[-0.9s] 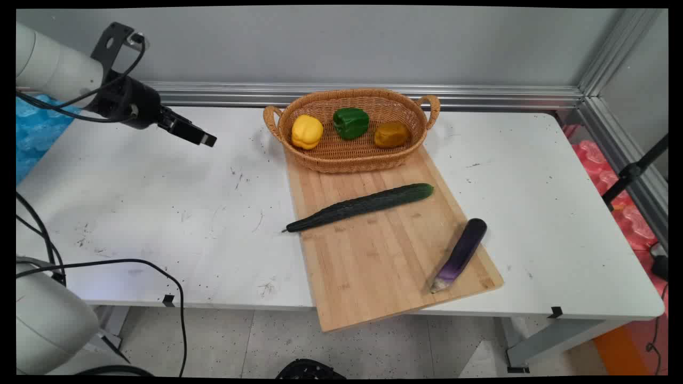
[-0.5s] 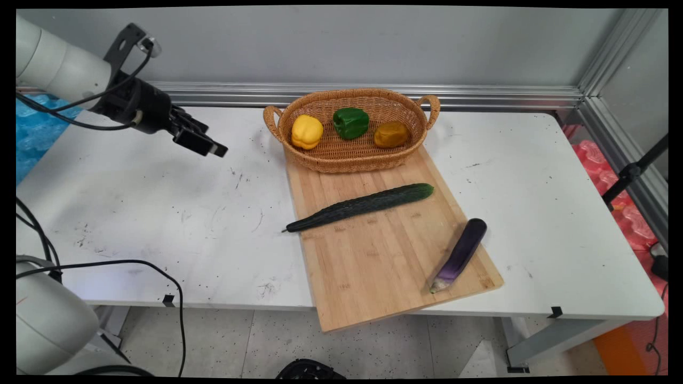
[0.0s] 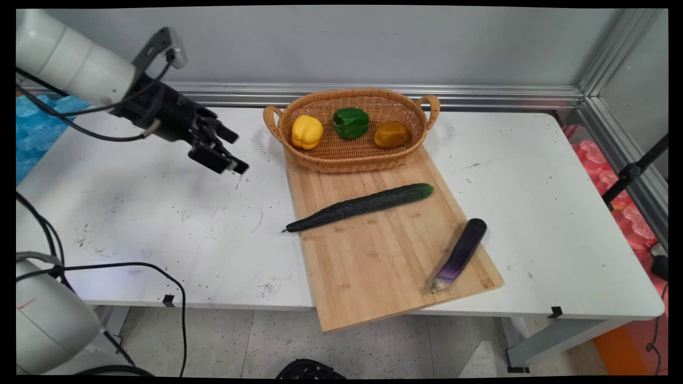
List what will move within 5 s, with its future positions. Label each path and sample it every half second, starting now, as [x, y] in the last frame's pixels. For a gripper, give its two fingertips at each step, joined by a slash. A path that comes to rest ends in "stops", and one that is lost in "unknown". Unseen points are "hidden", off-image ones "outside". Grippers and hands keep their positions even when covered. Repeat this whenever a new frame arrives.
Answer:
green cucumber: [363, 205] [363, 205] [363, 205] [363, 205] [363, 206] [360, 200] [355, 182] [345, 150] [333, 116] [335, 111] [339, 117]
black robot gripper: [246, 170]/[237, 139] [282, 190]/[276, 155] [319, 207]/[313, 171] [347, 218]/[339, 183] [353, 216]/[348, 195] [353, 208]/[349, 195] [347, 191]/[343, 177] [335, 159]/[332, 146] [323, 124]/[322, 112] [327, 118]/[326, 106] [332, 123]/[331, 111]

